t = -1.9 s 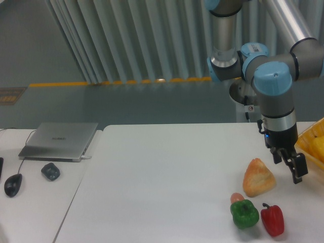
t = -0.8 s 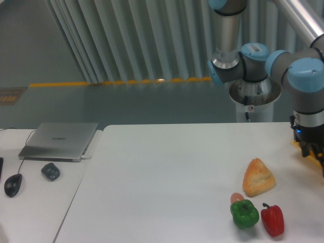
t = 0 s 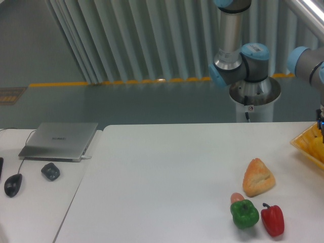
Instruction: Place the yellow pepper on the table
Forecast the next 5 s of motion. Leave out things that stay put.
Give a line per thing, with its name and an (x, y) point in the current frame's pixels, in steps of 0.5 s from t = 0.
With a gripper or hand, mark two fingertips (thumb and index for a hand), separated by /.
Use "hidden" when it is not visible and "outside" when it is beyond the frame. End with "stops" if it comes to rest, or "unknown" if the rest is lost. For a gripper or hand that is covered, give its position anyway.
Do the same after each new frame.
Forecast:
gripper: outside outside/(319, 144) outside outside outside outside/(320, 147) outside/(315, 151) stops

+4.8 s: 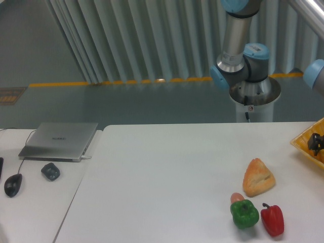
yellow bell pepper: (319, 148) (321, 150) (323, 152) hidden (322, 134) (313, 133) (293, 142) (271, 154) (274, 167) (283, 176) (280, 181)
human hand: outside outside outside outside outside outside outside (1, 180)/(12, 169) (0, 181)/(7, 173) stops
gripper: outside/(317, 153) outside/(315, 154) outside outside outside (322, 136)/(309, 132) (288, 147)/(278, 140) (271, 160)/(260, 155) (276, 174)/(264, 169) (294, 182)/(281, 177) (289, 187)/(275, 182)

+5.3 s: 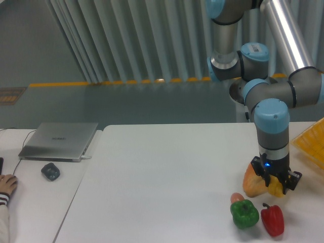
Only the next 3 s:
yellow bell pepper: (276, 185) (278, 187) (281, 189) (282, 190) stops
gripper: (284, 192)/(271, 186) (290, 195)/(263, 183) (291, 193)/(263, 182) (301, 184)/(277, 169) outside/(323, 141) outside outside

